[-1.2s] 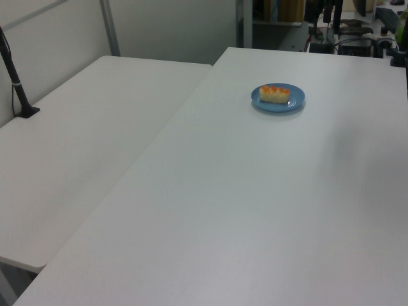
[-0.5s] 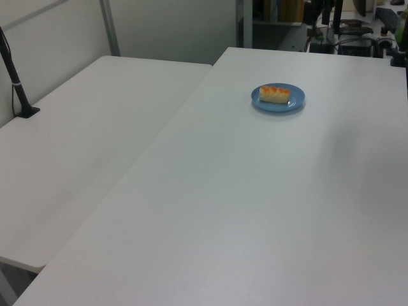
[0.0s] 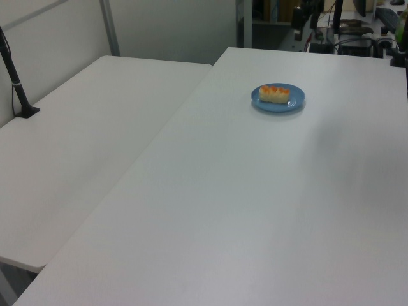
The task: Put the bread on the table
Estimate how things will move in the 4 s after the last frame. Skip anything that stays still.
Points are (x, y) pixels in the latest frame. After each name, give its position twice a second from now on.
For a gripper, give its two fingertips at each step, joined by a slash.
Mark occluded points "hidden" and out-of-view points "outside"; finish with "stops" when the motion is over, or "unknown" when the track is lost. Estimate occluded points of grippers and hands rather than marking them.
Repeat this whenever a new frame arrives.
bread with orange top: (275, 94) (275, 94) (275, 94) (274, 93) (273, 91) (263, 77) (271, 143) (291, 216) (301, 247)
gripper: (312, 28)/(298, 40) (292, 55)/(277, 66) (285, 77)/(271, 89) (280, 85)/(272, 92) (274, 87)/(273, 89) (263, 73)/(262, 74) (263, 131)/(262, 132) (290, 208)/(290, 210) (300, 245)/(299, 249)

